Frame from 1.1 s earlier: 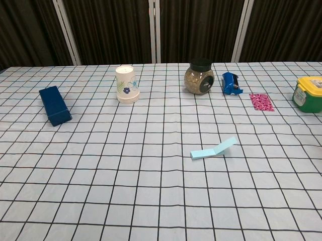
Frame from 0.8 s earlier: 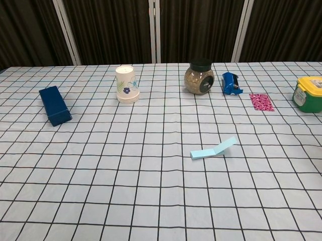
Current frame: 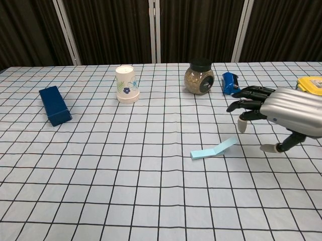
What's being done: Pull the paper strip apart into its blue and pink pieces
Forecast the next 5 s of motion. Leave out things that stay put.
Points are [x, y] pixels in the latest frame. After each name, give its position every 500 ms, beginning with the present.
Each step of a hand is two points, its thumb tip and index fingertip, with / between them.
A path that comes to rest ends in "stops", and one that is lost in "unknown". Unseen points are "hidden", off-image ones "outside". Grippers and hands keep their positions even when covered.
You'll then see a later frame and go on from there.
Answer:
light blue paper strip: [214, 150] [214, 150] [214, 150] [212, 151] [208, 151] [191, 131] [166, 109] [156, 105] [150, 102] [152, 100] [156, 97]
pink paper strip: hidden hidden hidden hidden hidden hidden [165, 118] [155, 115] [145, 116] stops
left robot hand: outside outside outside outside outside outside [83, 129]/[95, 82] [121, 124]/[129, 96] [140, 122]/[142, 109] [140, 121]/[140, 113] [138, 121]/[138, 116]
right robot hand: [261, 148]/[242, 132] [241, 147]/[225, 137] [235, 143]/[224, 138] [231, 141]/[225, 139] [224, 138]/[222, 137] [202, 113]/[200, 112] [176, 86]/[175, 85] [165, 84]/[163, 83] [159, 88]/[157, 85] [161, 87]/[159, 84] [163, 87]/[162, 84]

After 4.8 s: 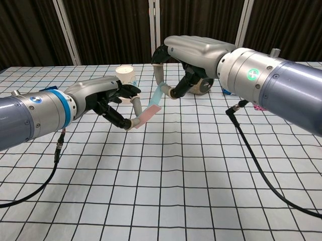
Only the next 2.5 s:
light blue paper strip: [155, 98] [157, 96] [183, 83] [216, 88] [215, 108] [215, 108]
pink paper strip: [147, 116] [144, 117] [120, 123] [114, 136] [117, 139] [117, 139]
left robot hand: [139, 120]/[139, 115] [136, 121]/[136, 116] [112, 125]/[112, 120] [97, 128]/[101, 93] [57, 108]/[60, 55] outside
right robot hand: [162, 87]/[160, 84] [166, 86]/[164, 84] [191, 74]/[188, 71] [231, 91]/[217, 68] [302, 93]/[280, 28] outside

